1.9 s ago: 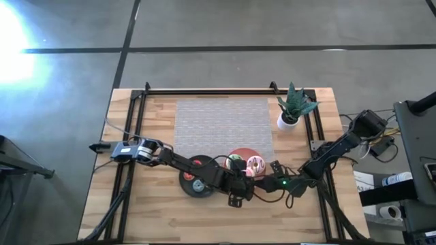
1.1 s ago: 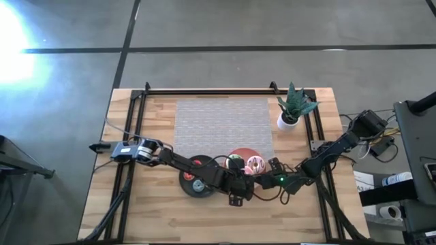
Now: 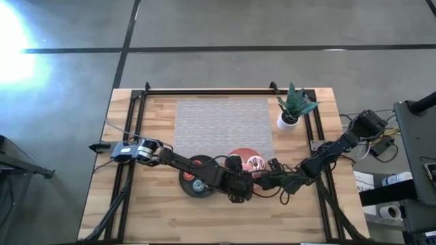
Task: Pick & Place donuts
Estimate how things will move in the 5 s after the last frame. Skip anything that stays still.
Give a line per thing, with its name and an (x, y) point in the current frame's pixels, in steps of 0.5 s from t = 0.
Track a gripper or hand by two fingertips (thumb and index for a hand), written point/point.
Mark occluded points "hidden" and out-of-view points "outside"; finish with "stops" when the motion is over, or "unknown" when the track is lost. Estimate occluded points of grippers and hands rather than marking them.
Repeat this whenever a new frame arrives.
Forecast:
robot's left gripper: (243, 170)/(244, 179) (241, 174)/(241, 184) (232, 156)/(234, 167) (232, 158)/(236, 169) (231, 153)/(231, 162) (205, 131)/(206, 139) (190, 132)/(191, 139) (183, 143)/(185, 150) (164, 145)/(168, 151) (169, 142)/(172, 147) (169, 139)/(171, 143)
robot's right gripper: (250, 181)/(251, 180) (251, 180)/(252, 180) (256, 175)/(256, 174) (271, 178)/(271, 177) (261, 174)/(261, 173) (263, 158)/(262, 158) (267, 156)/(266, 155) (266, 157)/(265, 156) (267, 156)/(267, 155) (270, 154)/(269, 153) (271, 153)/(271, 153)

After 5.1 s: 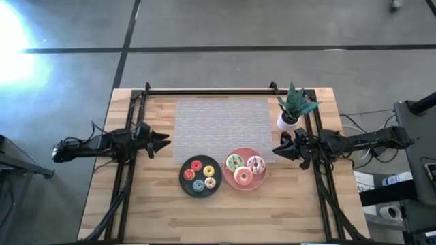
robot's right gripper: (273, 152)/(272, 152) (285, 147)/(284, 146) (289, 145)/(288, 144) (298, 142)/(297, 141) (297, 140)/(296, 139) (305, 168)/(303, 168) (318, 182)/(316, 181) (289, 173)/(288, 172) (277, 155)/(277, 154) stops

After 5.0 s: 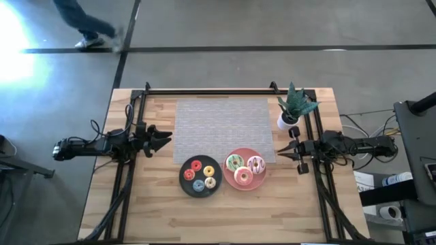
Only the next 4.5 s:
passer-by's hand: outside outside (40, 20)/(46, 22) (72, 2)/(77, 3) outside outside outside outside outside outside
robot's left gripper: (172, 135)/(172, 139) (172, 135)/(172, 139) (172, 135)/(172, 139) (173, 143)/(172, 152) stops

